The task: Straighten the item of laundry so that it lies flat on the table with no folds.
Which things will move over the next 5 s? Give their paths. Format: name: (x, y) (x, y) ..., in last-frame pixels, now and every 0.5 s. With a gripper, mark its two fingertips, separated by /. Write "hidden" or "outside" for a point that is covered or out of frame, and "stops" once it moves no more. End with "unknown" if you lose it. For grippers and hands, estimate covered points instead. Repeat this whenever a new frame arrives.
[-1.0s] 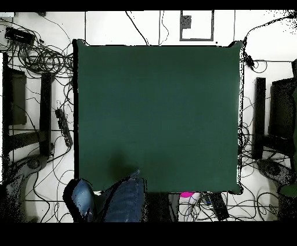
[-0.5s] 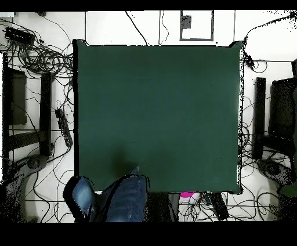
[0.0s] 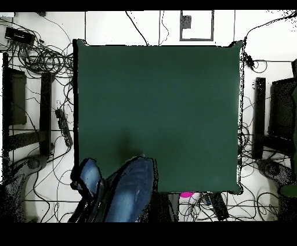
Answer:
blue denim jeans: (116, 190) (116, 147) (117, 124) (116, 113) (114, 109) (112, 106) (107, 107) (96, 111) (93, 108) (98, 100) (97, 98)
gripper: outside (95, 168)/(95, 168) (94, 128)/(94, 128) (91, 115)/(91, 115) (92, 109)/(92, 109) (85, 103)/(85, 103) (69, 113)/(69, 113) (47, 124)/(47, 124) (37, 116)/(37, 116) (72, 75)/(72, 75) (60, 61)/(72, 67)

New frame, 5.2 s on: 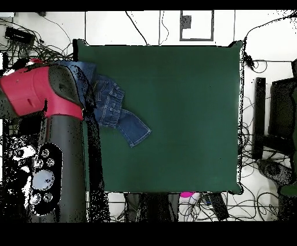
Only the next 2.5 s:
gripper: (53, 61)/(65, 67) (59, 46)/(72, 54) (108, 48)/(125, 58) (113, 77)/(134, 87) (97, 106)/(117, 115) (99, 122)/(116, 129)

